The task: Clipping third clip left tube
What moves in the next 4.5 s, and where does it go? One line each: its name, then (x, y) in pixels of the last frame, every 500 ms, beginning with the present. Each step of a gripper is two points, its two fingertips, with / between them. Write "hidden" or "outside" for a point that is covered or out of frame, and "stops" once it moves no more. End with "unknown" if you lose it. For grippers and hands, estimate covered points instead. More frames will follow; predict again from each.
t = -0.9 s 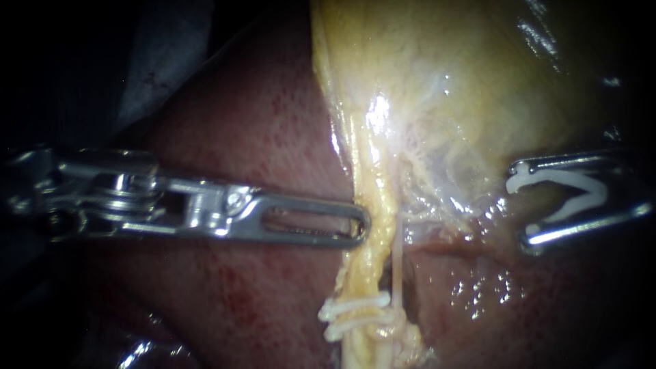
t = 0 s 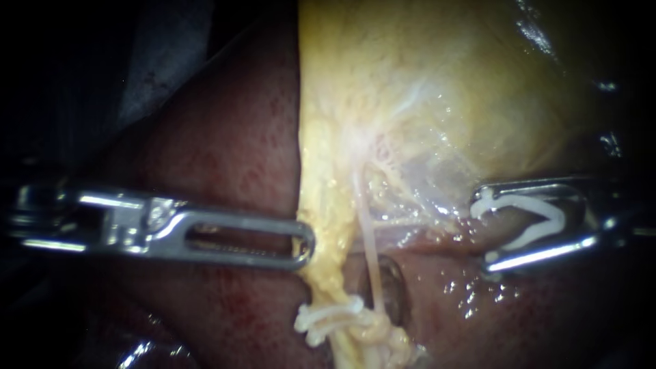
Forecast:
white surgical clip: (521, 220) (463, 252) (405, 284) (354, 296) (324, 294) (325, 299) (321, 315) (314, 309) (316, 299) (304, 295)
left gripper: (314, 246)/(304, 245) (316, 249)/(307, 248) (319, 252)/(309, 250) (322, 254)/(311, 252) (324, 256)/(313, 252) (324, 253)/(313, 251) (321, 248)/(310, 246) (326, 249)/(315, 247) stops
right gripper: (475, 194)/(485, 266) (422, 225)/(423, 298) (369, 257)/(361, 329) (321, 271)/(307, 337) (291, 272)/(276, 332) (293, 276)/(279, 336) (288, 289)/(280, 354) (280, 286)/(270, 346) (281, 278)/(272, 334) (265, 290)/(262, 305)

